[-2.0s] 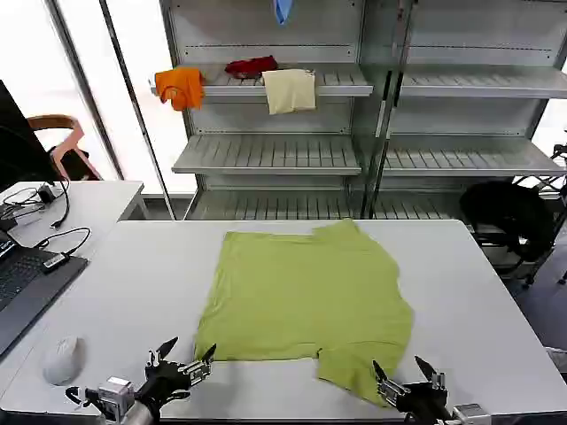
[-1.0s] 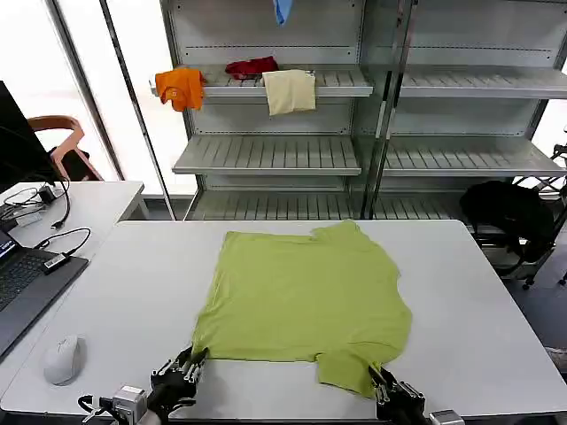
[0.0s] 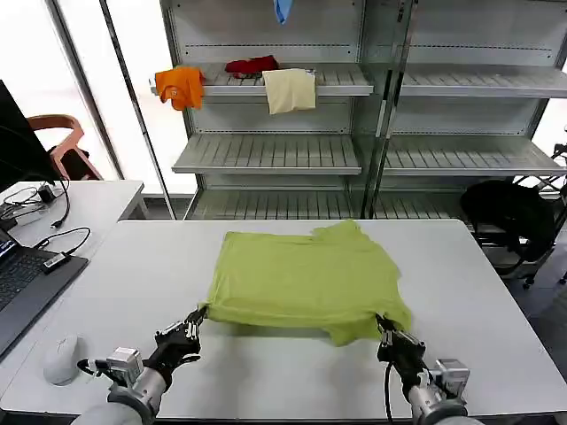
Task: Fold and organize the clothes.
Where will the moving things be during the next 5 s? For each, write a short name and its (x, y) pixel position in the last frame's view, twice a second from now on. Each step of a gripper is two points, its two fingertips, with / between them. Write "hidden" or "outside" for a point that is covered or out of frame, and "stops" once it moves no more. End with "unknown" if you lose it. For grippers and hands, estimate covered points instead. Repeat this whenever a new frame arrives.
green T-shirt: (308, 281) (307, 275) (307, 274) (308, 274) (308, 274) (309, 274) (310, 278) (302, 292) (292, 313) (288, 318) (287, 320)
robot's left gripper: (205, 301)/(205, 301) (209, 289)/(209, 289) (194, 286)/(224, 287) (192, 290)/(222, 293) (196, 294)/(226, 296) (213, 302)/(213, 302) (216, 304)/(216, 304) (195, 323)/(195, 323) (161, 351)/(196, 351) (147, 334)/(184, 332) (169, 281)/(201, 283)
robot's right gripper: (374, 294)/(374, 294) (366, 274)/(366, 274) (360, 265)/(390, 265) (381, 272)/(412, 272) (400, 300)/(400, 300) (399, 305)/(399, 305) (400, 307)/(400, 307) (396, 323)/(396, 323) (372, 354)/(406, 349) (383, 325)/(420, 321) (355, 272)/(386, 268)

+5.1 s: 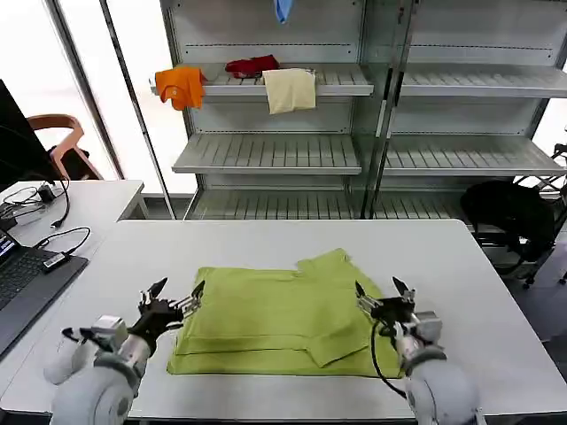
green T-shirt: (287, 320) (287, 320) (287, 320) (287, 317) (287, 314) (288, 319) (288, 324) (289, 329) stops
robot's left gripper: (173, 272)/(205, 275) (186, 259)/(213, 263) (185, 262)/(211, 266) (202, 270)/(202, 270) (206, 269)/(206, 269) (200, 259)/(200, 259) (198, 273)/(198, 273) (202, 303)/(202, 303) (185, 306)/(214, 315) (175, 310)/(206, 318) (175, 316)/(204, 317)
robot's right gripper: (349, 265)/(379, 260) (335, 249)/(362, 244) (330, 252)/(356, 248) (339, 253)/(339, 253) (338, 252)/(338, 252) (349, 243)/(349, 243) (363, 264)/(363, 264) (373, 300)/(373, 300) (358, 316)/(390, 310) (366, 301)/(399, 296) (396, 245)/(433, 244)

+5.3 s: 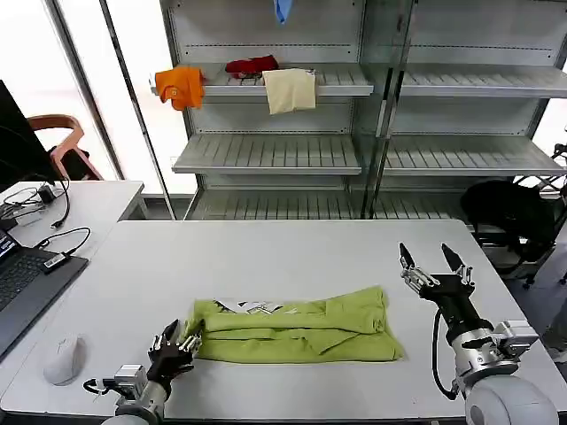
green T-shirt: (291, 330) (284, 330) (263, 329) (204, 322) (208, 322) (229, 326) (235, 327) stops
robot's left gripper: (191, 321)/(192, 321) (200, 322)/(200, 322) (165, 303)/(165, 303) (99, 279)/(99, 279) (150, 274)/(150, 274) (245, 292)/(245, 292) (261, 308)/(292, 318) (277, 319)/(309, 330) (252, 285)/(284, 293) (164, 291)/(196, 292) (170, 309)/(200, 308)
robot's right gripper: (405, 236)/(442, 236) (412, 233)/(449, 234) (413, 236)/(450, 237) (418, 242)/(454, 244) (412, 246)/(448, 247) (409, 249)/(445, 249) (404, 250)/(439, 250) (402, 250)/(437, 250) (399, 251)/(434, 251) (396, 251)/(430, 251) (395, 255)/(429, 255)

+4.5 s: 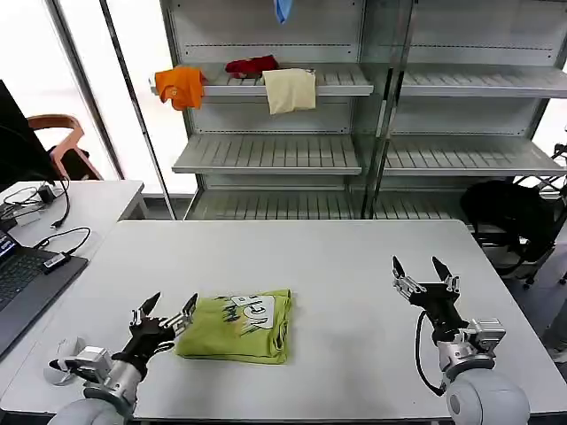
green T-shirt: (237, 327) (237, 327) (238, 327) (240, 327) (210, 315) (124, 283) (141, 294) (192, 298) (211, 300) stops
robot's left gripper: (164, 291)/(196, 292) (170, 309)/(200, 308) (202, 318)/(203, 318) (207, 315)/(207, 315) (182, 297)/(183, 297) (95, 257)/(96, 257) (158, 266)/(159, 266) (229, 272)/(246, 287) (263, 274)/(290, 293) (223, 258)/(254, 273) (154, 261)/(189, 268)
robot's right gripper: (396, 251)/(430, 251) (395, 255)/(429, 255) (397, 255)/(431, 256) (399, 256)/(434, 256) (401, 254)/(436, 255) (401, 257)/(435, 257) (410, 263)/(444, 265) (413, 263)/(447, 265) (392, 266)/(426, 267) (308, 280)/(337, 280) (253, 297)/(253, 297)

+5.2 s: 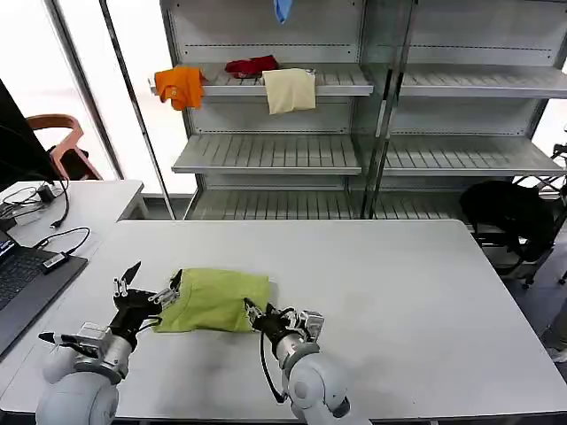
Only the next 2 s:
green T-shirt: (213, 300) (237, 297) (291, 291) (308, 292) (308, 292)
robot's left gripper: (145, 261)/(181, 267) (139, 267)/(174, 271) (146, 268)/(181, 272) (143, 269)/(178, 271) (135, 279)/(167, 275)
robot's right gripper: (251, 299)/(251, 299) (274, 284)/(274, 284) (321, 276)/(347, 284) (370, 270)/(401, 271) (463, 278)/(501, 276)

